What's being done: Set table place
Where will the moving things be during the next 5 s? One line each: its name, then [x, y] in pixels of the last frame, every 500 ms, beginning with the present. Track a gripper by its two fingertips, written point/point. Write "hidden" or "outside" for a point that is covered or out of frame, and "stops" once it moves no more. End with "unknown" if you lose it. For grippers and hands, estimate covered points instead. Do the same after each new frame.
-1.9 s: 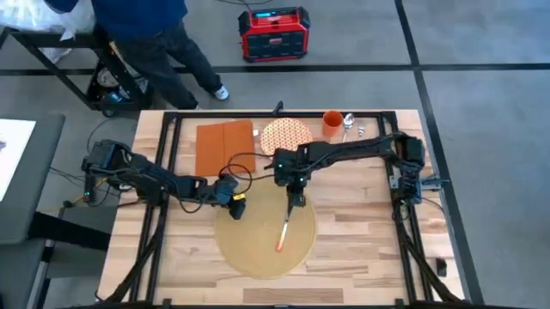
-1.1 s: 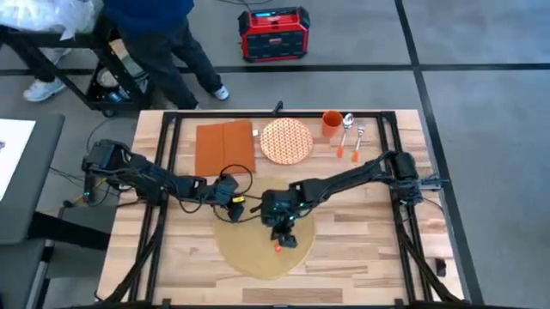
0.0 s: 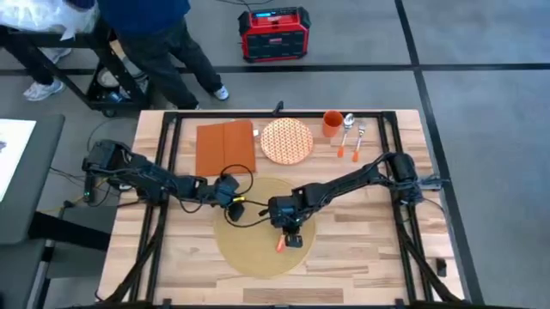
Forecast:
knife with orange handle: [285, 221] [286, 222] [288, 223] [291, 224] [294, 226] stops
left gripper: [229, 204]/[226, 207] [229, 204]/[226, 207] [229, 204]/[226, 207] [232, 202]/[228, 204] [244, 183]/[240, 186] [243, 155]/[239, 157] [223, 133]/[219, 135] [218, 127]/[214, 130] stops
right gripper: [281, 229]/[290, 231] [282, 228]/[288, 229] [286, 228]/[291, 228] [287, 218]/[298, 219] [307, 181]/[316, 187] [335, 142]/[342, 150] [348, 122]/[350, 132] [341, 114]/[343, 123] [330, 112]/[331, 121] [347, 118]/[348, 129] [342, 133]/[344, 143]

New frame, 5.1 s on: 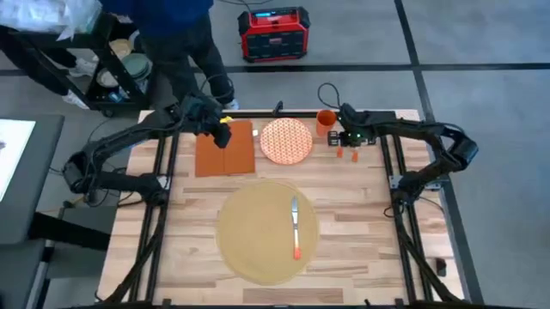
spoon with orange handle: [345, 135] [344, 137] [343, 141] [343, 142] [343, 142] [343, 142] [341, 145] [338, 154] [343, 191] [345, 202] [345, 199]
right gripper: [339, 136]/[342, 146] [334, 147]/[339, 157] [332, 162]/[339, 171] [333, 169]/[340, 177] [335, 162]/[342, 168] [337, 155]/[343, 160] [337, 158]/[341, 160] [333, 167]/[337, 169] [338, 204]/[342, 207] [339, 217]/[344, 220] [341, 208]/[348, 211]

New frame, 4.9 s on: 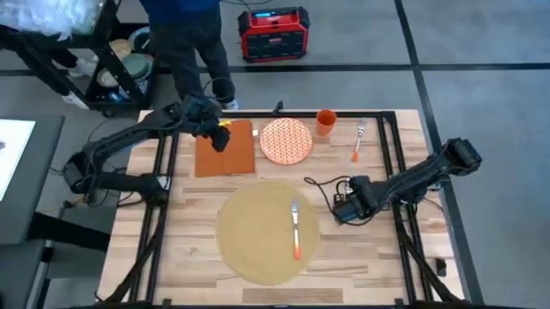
spoon with orange handle: [345, 199] [345, 201] [348, 202] [339, 209] [323, 218] [309, 224] [307, 224] stops
left gripper: [215, 134]/[211, 136] [211, 131]/[206, 134] [209, 130]/[205, 133] [209, 130]/[205, 133] [208, 133]/[204, 135] [207, 136]/[203, 139] [207, 136]/[203, 139] [207, 136]/[203, 139] [207, 136]/[203, 139] [207, 135]/[203, 138] [202, 136]/[198, 140]
right gripper: [340, 211]/[346, 215] [343, 196]/[352, 197] [347, 197]/[352, 197] [337, 202]/[341, 202] [320, 211]/[325, 211] [306, 217]/[310, 217] [304, 218]/[309, 218] [300, 220]/[305, 220] [301, 215]/[311, 215] [322, 192]/[333, 194] [337, 160]/[348, 163]

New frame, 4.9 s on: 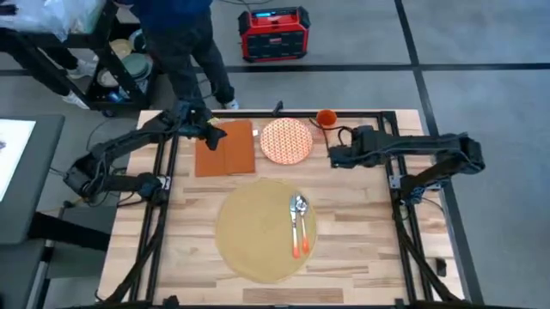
orange cloth napkin: [225, 149] [225, 149] [225, 149] [225, 149] [225, 149] [225, 149] [225, 149] [225, 149] [228, 150] [236, 155] [242, 154]
left gripper: [205, 135]/[200, 138] [194, 142]/[191, 148] [191, 141]/[188, 150] [196, 129]/[193, 139] [199, 126]/[197, 136] [199, 126]/[197, 137] [200, 128]/[198, 137] [200, 131]/[199, 137] [202, 134]/[201, 137] [210, 139]/[209, 143] [221, 137]/[220, 141]

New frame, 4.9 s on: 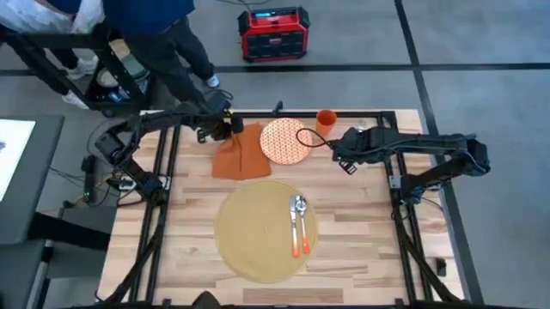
left gripper: [219, 137]/[218, 141] [229, 137]/[229, 140] [239, 136]/[239, 139] [244, 134]/[244, 137] [254, 136]/[254, 140] [254, 130]/[254, 134] [251, 132]/[250, 136] [255, 134]/[253, 138] [258, 133]/[252, 140] [254, 133]/[245, 141] [237, 140]/[230, 149]

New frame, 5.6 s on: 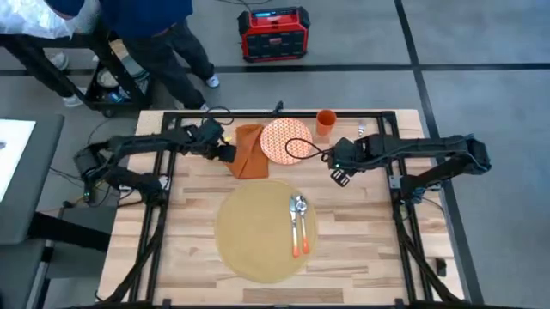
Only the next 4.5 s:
left gripper: [217, 149]/[212, 159] [221, 154]/[216, 161] [222, 153]/[218, 159] [228, 155]/[224, 160] [235, 158]/[232, 162] [242, 161]/[239, 164] [245, 166]/[243, 169] [243, 159]/[240, 163] [230, 141]/[228, 145] [219, 137]/[217, 141]

